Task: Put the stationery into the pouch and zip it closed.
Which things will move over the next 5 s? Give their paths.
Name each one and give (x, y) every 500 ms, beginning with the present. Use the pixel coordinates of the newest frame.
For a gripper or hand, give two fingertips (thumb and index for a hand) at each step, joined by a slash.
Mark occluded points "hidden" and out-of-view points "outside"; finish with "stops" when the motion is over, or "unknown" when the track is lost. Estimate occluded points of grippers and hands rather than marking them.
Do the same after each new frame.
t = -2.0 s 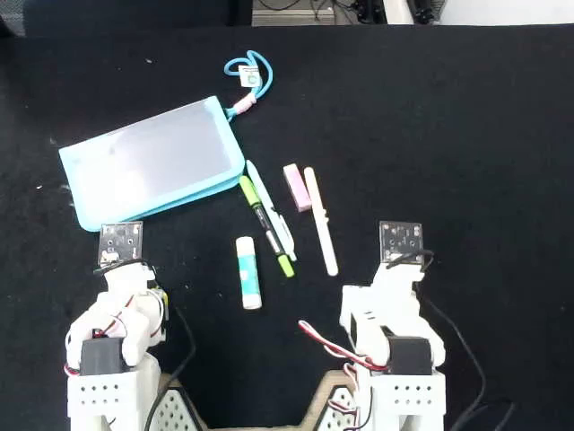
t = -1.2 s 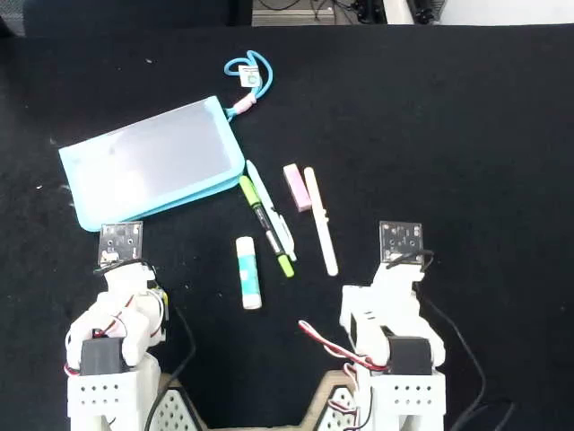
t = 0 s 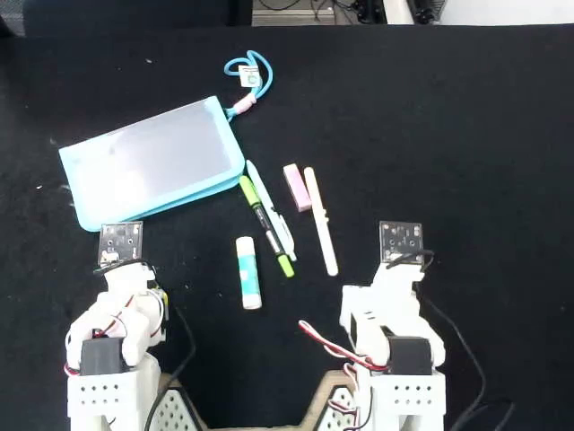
left gripper: (151, 289)/(142, 289) (151, 289)/(142, 289) (143, 241)/(131, 242) (97, 196)/(83, 200) (117, 211)/(84, 218) (136, 233)/(93, 240) (141, 240)/(95, 251) (141, 238)/(93, 253) (142, 239)/(94, 253) (144, 240)/(97, 254) (146, 242)/(99, 255)
right gripper: (378, 289)/(387, 289) (378, 289)/(387, 289) (378, 289)/(387, 289) (378, 289)/(387, 289) (378, 289)/(387, 289) (378, 289)/(387, 289) (378, 289)/(387, 289) (378, 289)/(387, 289) (378, 289)/(387, 289) (372, 262)/(382, 261) (362, 216)/(373, 214)

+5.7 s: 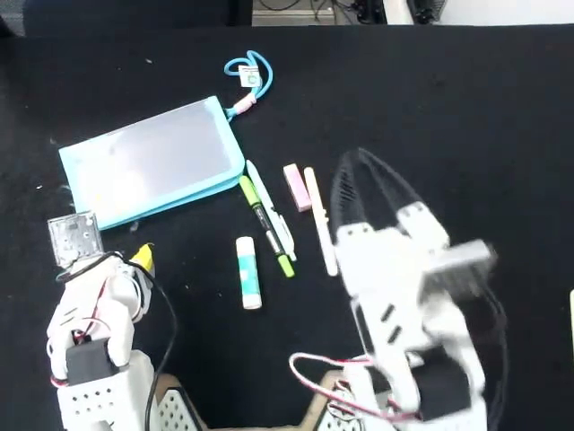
translucent pouch with blue trim: (151, 163) (151, 163) (151, 163) (151, 163) (151, 163) (149, 161) (147, 156) (146, 154) (146, 154) (145, 152) (139, 145)
left gripper: (148, 243)/(102, 257) (131, 226)/(85, 237) (121, 212)/(76, 220) (139, 207)/(95, 213) (158, 203)/(114, 205) (159, 197)/(118, 194) (148, 189)/(112, 180) (149, 188)/(116, 174) (157, 194)/(127, 176) (156, 196)/(128, 176) (139, 187)/(116, 170)
right gripper: (347, 153)/(360, 149) (328, 173)/(339, 170) (312, 189)/(322, 187) stops

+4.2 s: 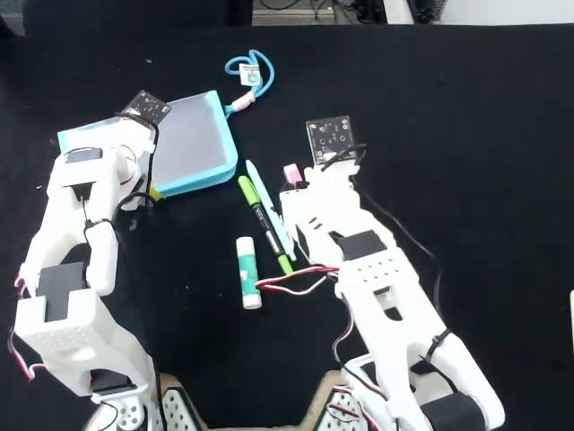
translucent pouch with blue trim: (146, 154) (143, 150) (137, 144) (137, 144) (137, 144) (140, 150) (147, 171) (155, 192) (162, 211) (175, 233) (183, 246)
left gripper: (160, 198)/(131, 178) (151, 194)/(125, 174) (129, 168)/(104, 156) (102, 95)/(66, 104) (99, 77)/(66, 98) (128, 93)/(93, 105) (130, 117)/(94, 129) (132, 141)/(96, 152) (132, 164)/(96, 174) (134, 185)/(98, 193) (155, 141)/(116, 145)
human hand: outside outside outside outside (23, 351)/(30, 346) (52, 366)/(41, 374) outside outside outside outside (93, 428)/(109, 418)

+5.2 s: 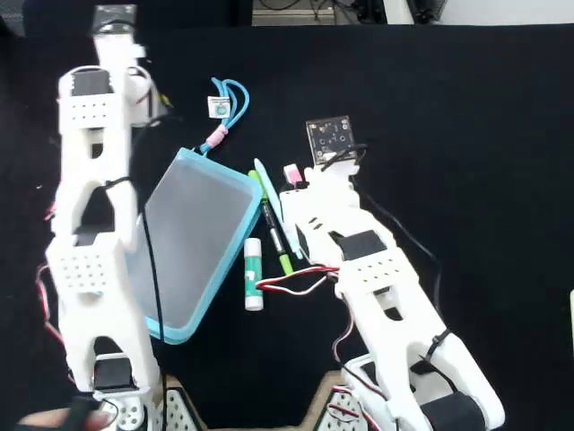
translucent pouch with blue trim: (183, 246) (183, 247) (182, 251) (181, 257) (179, 263) (177, 265) (175, 267) (173, 270) (174, 277) (174, 284) (172, 290)
left gripper: (167, 106)/(126, 108) (193, 134)/(157, 134) (189, 147)/(160, 147) (180, 147)/(161, 148) (172, 147)/(161, 148) (170, 157)/(158, 157) (167, 166)/(155, 167) (164, 174)/(151, 175) (158, 179)/(147, 180) (153, 184)/(142, 186) (148, 191)/(138, 192)
human hand: (93, 428)/(109, 418) (108, 411)/(126, 396) outside outside outside outside outside outside outside outside outside

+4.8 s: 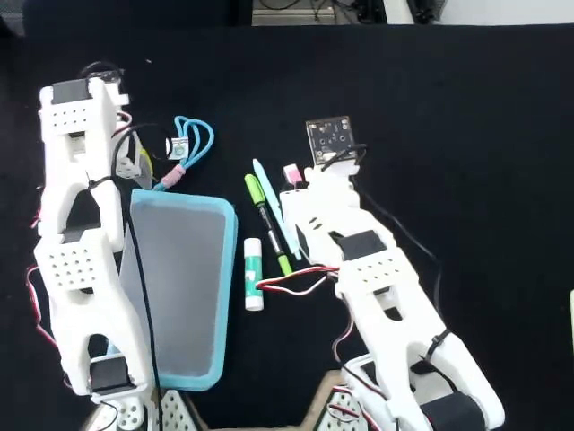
left gripper: (150, 188)/(139, 189) (146, 195)/(136, 196) (136, 193)/(126, 194) (124, 188)/(115, 189) (123, 187)/(114, 190) (124, 188)/(114, 191) (127, 188)/(116, 191) (136, 189)/(125, 192) (143, 183)/(129, 186) (155, 186)/(139, 189) (154, 196)/(144, 197)

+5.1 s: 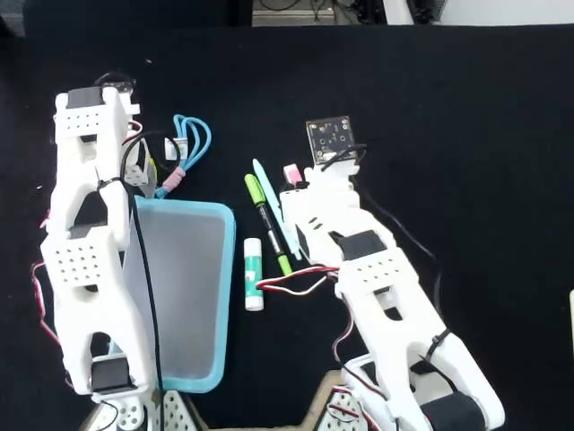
translucent pouch with blue trim: (174, 294) (172, 289) (170, 290) (167, 291) (157, 293) (148, 295) (145, 297) (139, 300) (135, 305) (137, 310) (141, 314)
left gripper: (152, 198)/(143, 198) (143, 187)/(134, 188) (138, 187)/(129, 189) (130, 189)/(121, 192) (114, 202)/(105, 205) (99, 214)/(90, 217) (91, 222)/(82, 225) (79, 231)/(70, 234) (73, 236)/(64, 238) (74, 236)/(65, 238) (62, 246)/(52, 249)
right gripper: (312, 189)/(322, 187) (312, 189)/(322, 187) (312, 189)/(322, 187) (308, 191)/(321, 187) (288, 200)/(316, 189) (262, 216)/(301, 195) (207, 261)/(246, 221) (180, 292)/(207, 252) (178, 308)/(196, 283) (186, 319)/(195, 306) (202, 322)/(214, 288)

